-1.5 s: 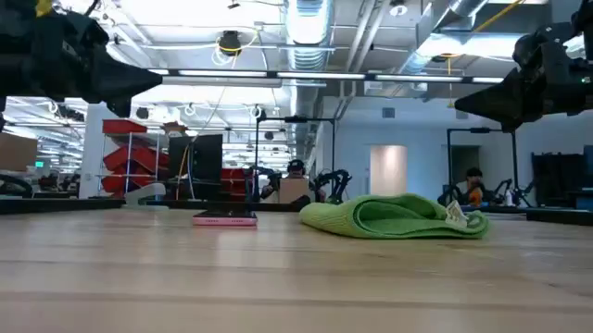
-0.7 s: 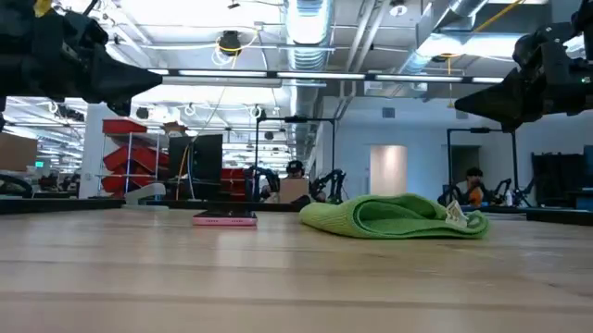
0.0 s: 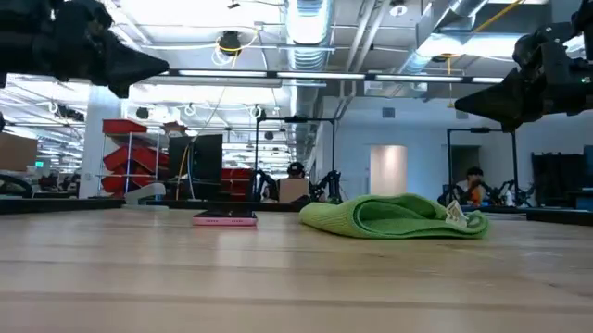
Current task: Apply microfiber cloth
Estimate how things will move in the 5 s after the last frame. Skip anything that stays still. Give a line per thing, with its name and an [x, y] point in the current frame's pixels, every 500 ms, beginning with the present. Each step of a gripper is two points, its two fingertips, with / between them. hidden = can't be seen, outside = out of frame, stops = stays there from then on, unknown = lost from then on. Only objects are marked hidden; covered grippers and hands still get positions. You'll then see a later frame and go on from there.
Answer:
left gripper: [169, 66]/[169, 68] [190, 97]/[190, 98] [211, 129]/[212, 128] [213, 163]/[215, 162] [211, 178]/[215, 176] [210, 178]/[214, 176] [201, 180]/[211, 178] [193, 183]/[207, 181] [192, 193]/[205, 189] [190, 203]/[203, 197] [191, 212]/[203, 204]
right gripper: [455, 104]/[455, 105] [455, 104]/[455, 105] [455, 104]/[455, 105] [455, 104]/[455, 105] [454, 102]/[454, 104] [453, 103]/[453, 105] [450, 113]/[450, 115] [437, 123]/[437, 125] [381, 135]/[381, 137] [326, 146]/[326, 148] [286, 179]/[285, 178]

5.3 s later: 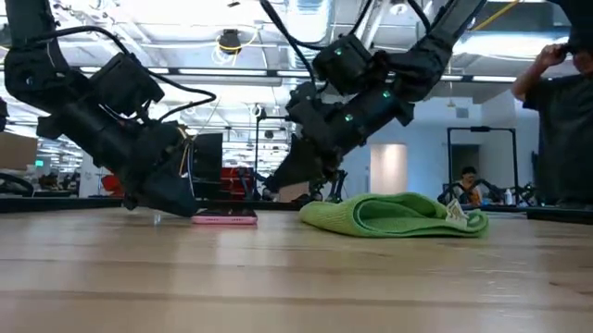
smartphone in pink case: [225, 218] [225, 217] [221, 216] [206, 210] [197, 200] [201, 188] [204, 186] [209, 171] [217, 144] [244, 120] [280, 119]
left gripper: [191, 216]/[203, 207] [195, 216]/[206, 208] [196, 214]/[206, 208] [204, 203]/[207, 205] [213, 193]/[211, 199] [217, 188]/[216, 188] [215, 186]/[215, 186] [219, 172]/[219, 172] [226, 145]/[226, 145] [254, 120]/[254, 121] [289, 120]/[287, 120]
right gripper: [269, 189]/[268, 187] [268, 191]/[267, 190] [258, 217]/[257, 215] [244, 217]/[242, 215] [232, 217]/[230, 214] [234, 217]/[233, 214] [246, 208]/[244, 206] [277, 169]/[276, 167] [333, 111]/[332, 110] [422, 55]/[421, 54] [461, 32]/[460, 31]

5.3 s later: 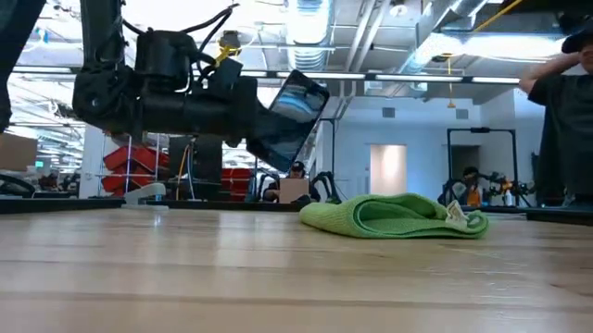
smartphone in pink case: [288, 121] [289, 120] [289, 117] [289, 115] [289, 115] [289, 115] [288, 115] [282, 111] [276, 91] [270, 75] [270, 75]
duster spray can: hidden hidden hidden hidden [591, 102] [574, 125] [553, 125] [548, 125] stops
left gripper: [297, 123]/[296, 123] [299, 122]/[297, 122] [300, 118]/[299, 119] [301, 116]/[299, 117] [301, 116]/[299, 117] [301, 116]/[299, 117] [300, 116]/[298, 117] [295, 113]/[293, 114] [287, 96]/[285, 97] [281, 80]/[279, 81] [281, 80]/[279, 81]

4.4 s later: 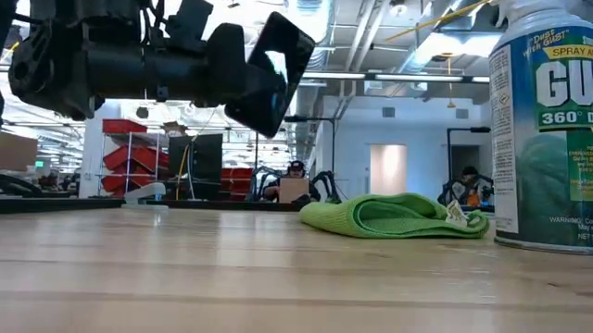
smartphone in pink case: [270, 75] [270, 75] [270, 74] [270, 74] [266, 69] [275, 52] [277, 53] [277, 53] [275, 51] [264, 43] [255, 35]
left gripper: [281, 80]/[279, 81] [281, 80]/[279, 81] [281, 80]/[280, 81] [282, 80]/[280, 80] [279, 75]/[277, 76] [288, 56]/[286, 57] [291, 56]/[289, 57] [291, 56]/[289, 57] [288, 54]/[286, 55] [276, 42]/[275, 44] [271, 30]/[269, 32]

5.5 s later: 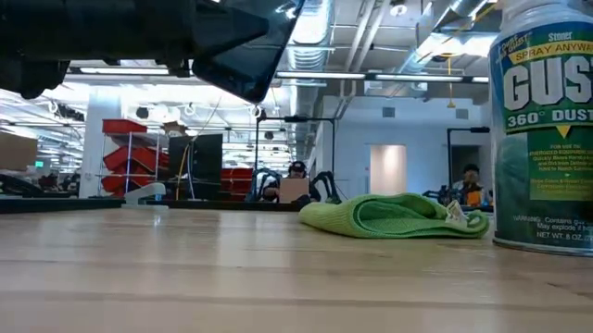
smartphone in pink case: [250, 33] [246, 31] [240, 32] [224, 52] [217, 64] [214, 70] [214, 74] [216, 93] [227, 117] [241, 116] hidden
green microfiber cloth: [394, 216] [385, 216] [382, 216] [381, 216] [381, 216] [381, 216] [381, 216] [374, 213] [340, 173] [300, 122] [289, 126]
duster spray can: [547, 125] [510, 130] [491, 135] [486, 137] stops
left gripper: [269, 26]/[267, 29] [265, 21]/[263, 24] [260, 21]/[258, 24] [241, 50]/[240, 53] [232, 66]/[231, 68] [229, 74]/[228, 76] [229, 79]/[228, 81] [229, 97]/[229, 99] [238, 120]/[238, 121] [255, 117]/[255, 118] [264, 109]/[264, 110]
right gripper: outside outside outside [482, 188]/[480, 183] [416, 190]/[413, 185] [377, 194]/[374, 183] [387, 214]/[386, 189] [373, 227]/[376, 203] [345, 154]/[348, 143] [320, 60]/[324, 52] [305, 66]/[310, 58]

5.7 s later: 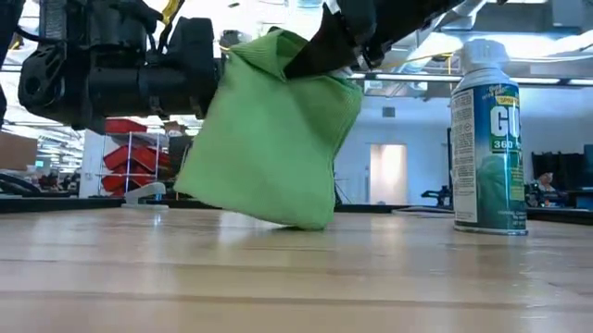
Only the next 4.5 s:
smartphone in pink case: hidden [269, 98] hidden [269, 96] [269, 96] [269, 96] [267, 101] [266, 105] [260, 108] [246, 106]
green microfiber cloth: [273, 132] [298, 57] [283, 88] [286, 77] [296, 64] [300, 76] [304, 73] [309, 71] [319, 71] [340, 79]
left gripper: [276, 98]/[276, 99] [278, 100]/[278, 101] [277, 99]/[277, 100] [277, 98]/[277, 99] [278, 98]/[278, 99] [278, 98]/[278, 99] [278, 103]/[278, 104] [279, 109]/[278, 110] [275, 112]/[274, 113] [263, 109]/[261, 110]
right gripper: [285, 73]/[291, 67] [298, 3]/[303, 0] [292, 31]/[297, 26] [293, 21]/[298, 17] [298, 10]/[303, 6] [302, 21]/[307, 16] [307, 19]/[312, 15] [312, 17]/[317, 14] [317, 17]/[323, 16] [321, 24]/[327, 27]

